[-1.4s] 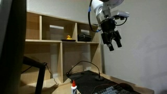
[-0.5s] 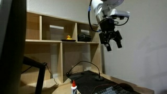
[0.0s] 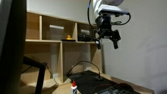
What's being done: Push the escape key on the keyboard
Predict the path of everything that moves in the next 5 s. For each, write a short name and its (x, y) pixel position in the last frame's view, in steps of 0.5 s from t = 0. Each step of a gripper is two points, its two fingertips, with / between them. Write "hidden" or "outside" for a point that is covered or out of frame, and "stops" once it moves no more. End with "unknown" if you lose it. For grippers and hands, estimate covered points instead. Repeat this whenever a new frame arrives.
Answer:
gripper: (115, 49)/(100, 49) (107, 48)/(91, 47) (101, 49)/(85, 46) (92, 47)/(79, 44) (89, 46)/(78, 43) (85, 43)/(77, 43) (90, 44)/(82, 46) (87, 43)/(84, 44) (88, 39)/(83, 43) stops

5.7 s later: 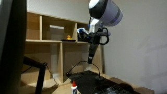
gripper: (90, 63)/(89, 61) (91, 64)/(88, 60) (88, 74)/(85, 68) (86, 76)/(83, 71) (87, 77)/(84, 72) (86, 77)/(84, 72) (86, 77)/(84, 73) (86, 77)/(84, 73) (90, 88)/(88, 84) (89, 93)/(89, 88) (86, 91)/(87, 85)

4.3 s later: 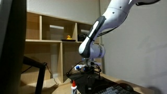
gripper: (90, 93)/(90, 88) (87, 91)/(88, 85) (86, 91)/(88, 86) (84, 91)/(86, 85) outside/(87, 89) outside/(87, 90) outside/(88, 90) outside/(88, 90) outside/(88, 90) outside/(87, 92) outside/(87, 92)

